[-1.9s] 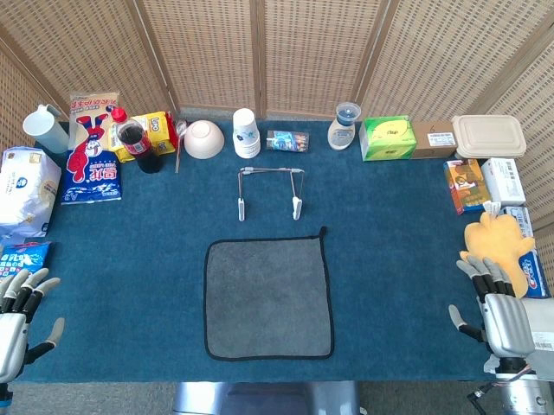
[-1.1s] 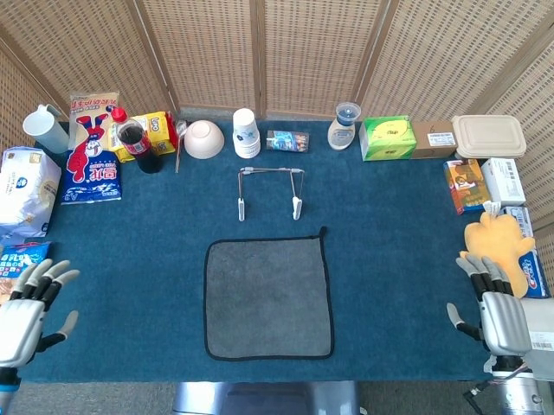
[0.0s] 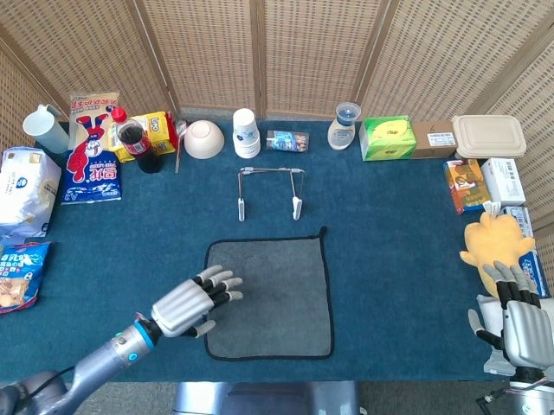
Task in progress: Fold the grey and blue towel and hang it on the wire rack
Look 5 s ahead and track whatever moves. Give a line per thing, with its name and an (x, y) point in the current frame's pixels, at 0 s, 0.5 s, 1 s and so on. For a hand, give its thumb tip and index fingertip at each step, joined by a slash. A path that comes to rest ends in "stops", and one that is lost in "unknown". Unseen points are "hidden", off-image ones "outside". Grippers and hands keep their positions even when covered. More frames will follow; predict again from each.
left robot hand: (214, 322)/(241, 295) (247, 340)/(268, 302) (262, 349)/(284, 311) (268, 358)/(292, 320) (270, 359)/(292, 322) (272, 358)/(294, 321) (272, 358)/(294, 321) (272, 354)/(294, 317) (269, 348)/(294, 312) (266, 343)/(295, 311) (263, 337)/(291, 310)
right robot hand: (471, 310)/(485, 266) (477, 311)/(491, 267) (481, 311)/(496, 266) (484, 311)/(497, 266) (491, 329)/(500, 268) (493, 333)/(501, 269) stops

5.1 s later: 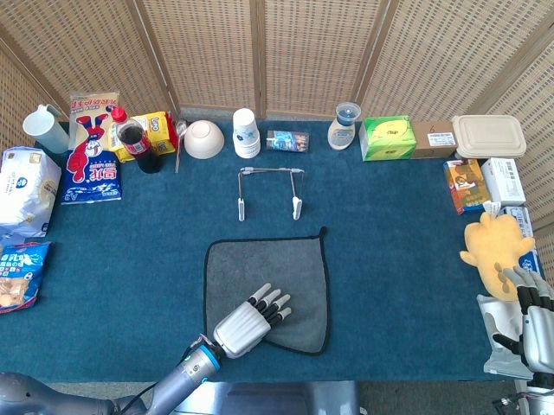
grey and blue towel: (267, 294) (267, 294) (267, 294) (267, 293) (267, 289) (267, 281) (269, 276) stops
left robot hand: (262, 335)/(290, 310) (262, 337)/(284, 317) (261, 335)/(275, 319) (261, 333)/(269, 322) (261, 311)/(266, 302) (261, 289)/(266, 279) (263, 274)/(269, 265) (263, 271)/(270, 261) (259, 279)/(272, 261) (250, 283)/(266, 262) (245, 275)/(258, 256)

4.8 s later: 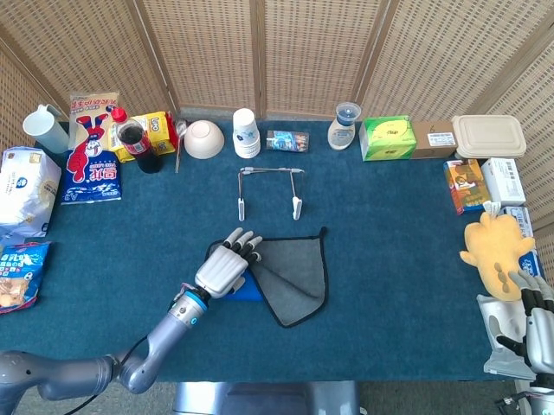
left robot hand: (244, 278)/(259, 259) (246, 269)/(257, 253) (237, 263)/(245, 249) (230, 258)/(235, 247) (227, 258)/(230, 250) (225, 257)/(226, 251) (224, 253)/(224, 248) (222, 248)/(223, 242) (226, 250)/(236, 225) (216, 267)/(230, 239) (163, 286)/(173, 256)
right robot hand: (498, 337)/(509, 274) (498, 337)/(509, 273) (499, 338)/(510, 275) (500, 339)/(511, 276) (500, 340)/(512, 276) (500, 341)/(512, 276) (500, 341)/(512, 276) (500, 341)/(512, 276) (500, 341)/(512, 276) (480, 316)/(492, 267) (427, 307)/(427, 261)

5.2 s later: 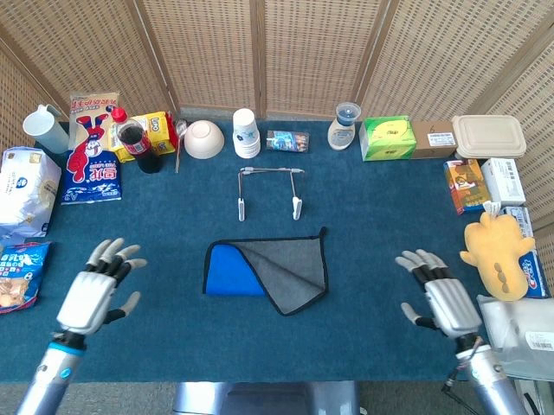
left robot hand: (138, 294)/(145, 262) (123, 295)/(130, 263) (124, 290)/(130, 258) (119, 291)/(125, 259) (116, 293)/(120, 261) (112, 294)/(117, 261) stops
right robot hand: (403, 305)/(396, 259) (351, 313)/(333, 270) (338, 312)/(314, 271) (327, 307)/(299, 269) (320, 305)/(291, 269) (308, 307)/(278, 270) (297, 310)/(264, 270) (298, 302)/(269, 259) (300, 290)/(278, 246) (305, 281)/(287, 238) (318, 276)/(303, 239)

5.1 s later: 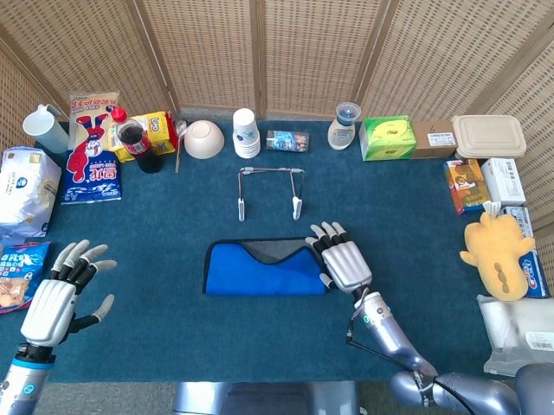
left robot hand: (112, 296)/(116, 264) (114, 295)/(119, 263) (113, 294)/(117, 262) (112, 293)/(116, 261) (112, 294)/(116, 262) (110, 295)/(114, 262) (109, 296)/(114, 263) (108, 294)/(114, 262) (109, 287)/(120, 256) (124, 276)/(140, 246) (155, 269)/(182, 237)
right robot hand: (321, 276)/(306, 239) (330, 268)/(319, 231) (330, 277)/(317, 240) (320, 298)/(306, 265) (311, 298)/(295, 264) (310, 294)/(293, 260) (313, 290)/(297, 254) (323, 282)/(309, 244) (354, 275)/(346, 234) (398, 275)/(397, 232) (415, 276)/(416, 232)

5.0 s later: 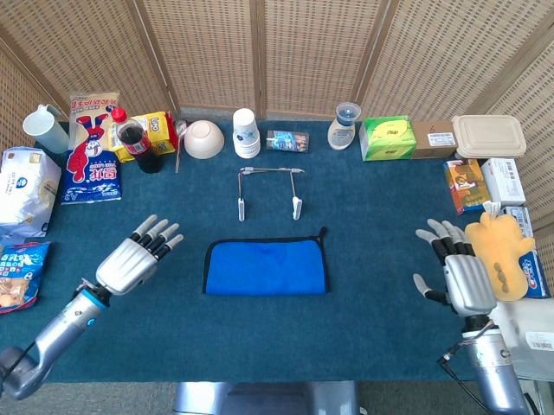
left robot hand: (155, 269)/(182, 237) (177, 266)/(204, 239) (197, 268)/(222, 245) (207, 268)/(232, 245) (211, 268)/(238, 245) (211, 268)/(237, 245) (213, 268)/(240, 245) (219, 268)/(243, 250) (224, 267)/(237, 258) (223, 266)/(232, 259) (216, 263)/(222, 259)
right robot hand: (415, 276)/(416, 232) (422, 275)/(426, 230) (428, 277)/(432, 232) (432, 279)/(437, 234) (434, 279)/(440, 234) (434, 280)/(441, 235) (437, 280)/(445, 235) (442, 281)/(451, 235) (446, 280)/(456, 234) (449, 280)/(460, 234) (451, 280)/(462, 234)

